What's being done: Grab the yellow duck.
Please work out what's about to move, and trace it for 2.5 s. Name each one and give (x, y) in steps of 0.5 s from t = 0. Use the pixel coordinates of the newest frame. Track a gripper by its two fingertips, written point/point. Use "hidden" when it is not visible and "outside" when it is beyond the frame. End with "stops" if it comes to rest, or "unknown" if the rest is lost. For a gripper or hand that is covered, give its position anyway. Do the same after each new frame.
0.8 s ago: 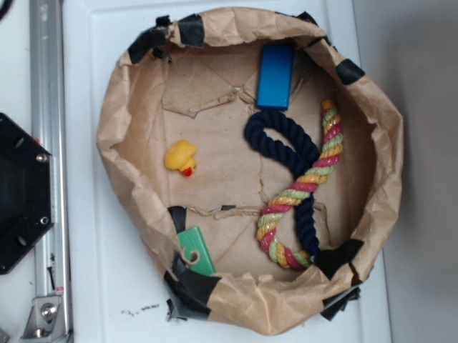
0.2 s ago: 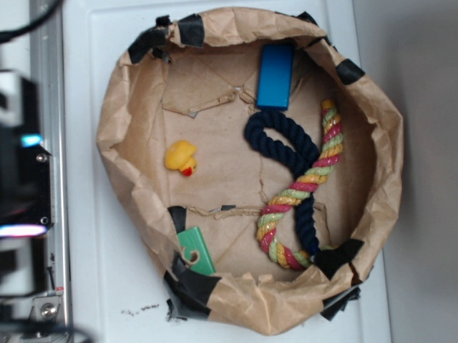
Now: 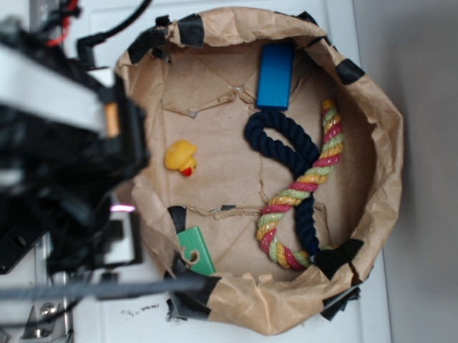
yellow rubber duck: (181, 157) hidden (181, 157) (166, 158) (152, 158) hidden
black robot gripper: (106, 86)/(120, 236) (185, 110)/(187, 201) (195, 127)/(195, 191) (176, 134)/(174, 186) (161, 138)/(160, 180) (186, 134)/(185, 178)

